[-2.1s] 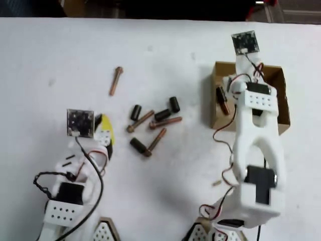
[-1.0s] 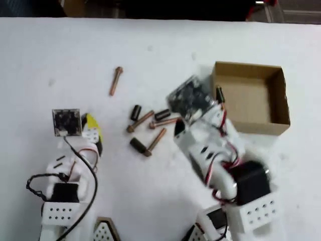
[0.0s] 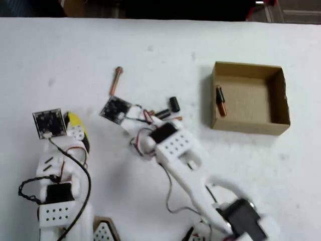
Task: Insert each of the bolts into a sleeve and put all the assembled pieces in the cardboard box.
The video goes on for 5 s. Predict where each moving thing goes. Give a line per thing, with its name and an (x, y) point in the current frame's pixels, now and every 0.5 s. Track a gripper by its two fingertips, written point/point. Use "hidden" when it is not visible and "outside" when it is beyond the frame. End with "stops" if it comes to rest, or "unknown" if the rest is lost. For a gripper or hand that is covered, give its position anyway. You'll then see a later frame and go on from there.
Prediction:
left gripper: (66, 113)/(70, 112) (66, 113)/(70, 112) (66, 113)/(70, 112) (66, 113)/(70, 112) (66, 113)/(70, 112) (68, 113)/(72, 112) (71, 112)/(75, 112) (88, 115)/(92, 114) (103, 117)/(107, 117) (108, 118)/(112, 119) (112, 120)/(117, 122)
right gripper: (138, 147)/(147, 139) (135, 147)/(145, 138) (134, 148)/(144, 140) (134, 149)/(142, 141) (135, 148)/(142, 142) (142, 141)/(149, 135) (149, 134)/(156, 128) (170, 126)/(178, 122) (187, 125)/(195, 121) (194, 126)/(204, 122) (196, 126)/(207, 122)

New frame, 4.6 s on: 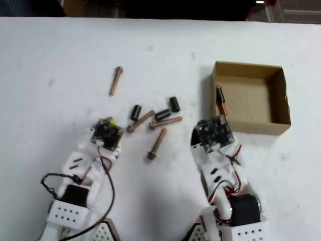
left gripper: (109, 118)/(113, 119) (113, 121)/(118, 123) (111, 109)/(119, 111) (109, 93)/(119, 96) (108, 79)/(119, 82) (112, 74)/(123, 77) (114, 76)/(124, 79) (114, 80)/(123, 82) (113, 81)/(121, 83) (108, 80)/(116, 83) (104, 73)/(112, 76)

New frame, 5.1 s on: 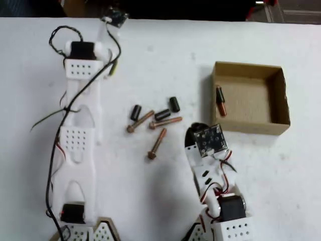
black sleeve: (197, 129) (197, 129) (196, 129) (187, 133) (181, 136) stops
left gripper: (103, 72)/(111, 74) (93, 69)/(102, 72) (87, 88)/(95, 91) (90, 120)/(99, 123) (94, 140)/(102, 143) (96, 144)/(104, 146) (96, 145)/(106, 147) (95, 141)/(110, 145) (96, 134)/(111, 138) (96, 133)/(110, 137) (97, 132)/(111, 136)
right gripper: (191, 128)/(202, 124) (191, 128)/(202, 124) (189, 129)/(200, 125) (181, 133)/(192, 129) (175, 136)/(185, 131) stops

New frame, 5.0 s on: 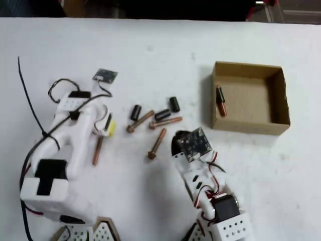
copper bolt: (98, 150) (98, 150) (98, 150) (98, 150) (98, 150) (98, 150) (99, 149) (99, 147) (100, 137) (99, 134) (98, 131)
left gripper: (97, 132)/(111, 136) (97, 135)/(111, 138) (98, 136)/(110, 139) (98, 137)/(110, 139) (98, 136)/(109, 139) (98, 136)/(109, 138) (98, 135)/(108, 138) (98, 133)/(109, 135) (98, 124)/(109, 126) (97, 120)/(108, 121) (96, 116)/(108, 117)

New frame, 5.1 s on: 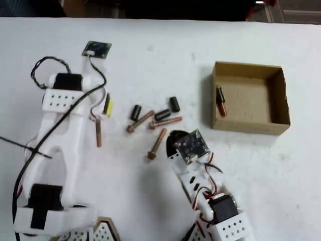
black sleeve: (176, 137) (176, 137) (176, 137) (176, 137) (176, 137) (175, 135) (167, 132) (156, 130) (152, 132) (152, 136) (152, 136)
copper bolt: (98, 130) (98, 127) (97, 122) hidden (95, 113) (98, 113) (102, 110) (109, 106) (122, 103) (132, 100) (136, 105)
left gripper: (95, 115)/(108, 116) (94, 114)/(107, 115) (92, 109)/(105, 110) (91, 104)/(104, 104) (88, 102)/(102, 101) (87, 100)/(102, 99) (89, 96)/(105, 94) (97, 91)/(112, 90) (111, 86)/(126, 88) (121, 85)/(136, 87) (125, 88)/(141, 91)
right gripper: (169, 137)/(179, 131) (169, 137)/(179, 131) (169, 137)/(179, 131) (169, 137)/(179, 131) (169, 137)/(179, 131) (168, 135)/(179, 129) (160, 130)/(171, 125) (149, 128)/(160, 122) (144, 131)/(155, 124) (145, 135)/(156, 127) (145, 135)/(156, 127)

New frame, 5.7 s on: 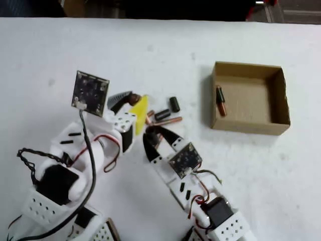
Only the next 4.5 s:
copper bolt: (141, 110) (146, 117) (147, 120) (146, 120) (145, 119) (143, 120) (143, 120) (141, 122) (142, 126) (147, 132)
left gripper: (131, 92)/(146, 95) (137, 98)/(151, 102) (139, 101)/(153, 106) (137, 101)/(152, 105) (136, 100)/(151, 104) (134, 102)/(149, 106) (134, 102)/(149, 106) (131, 104)/(146, 107) (132, 110)/(147, 113) (139, 117)/(153, 122)

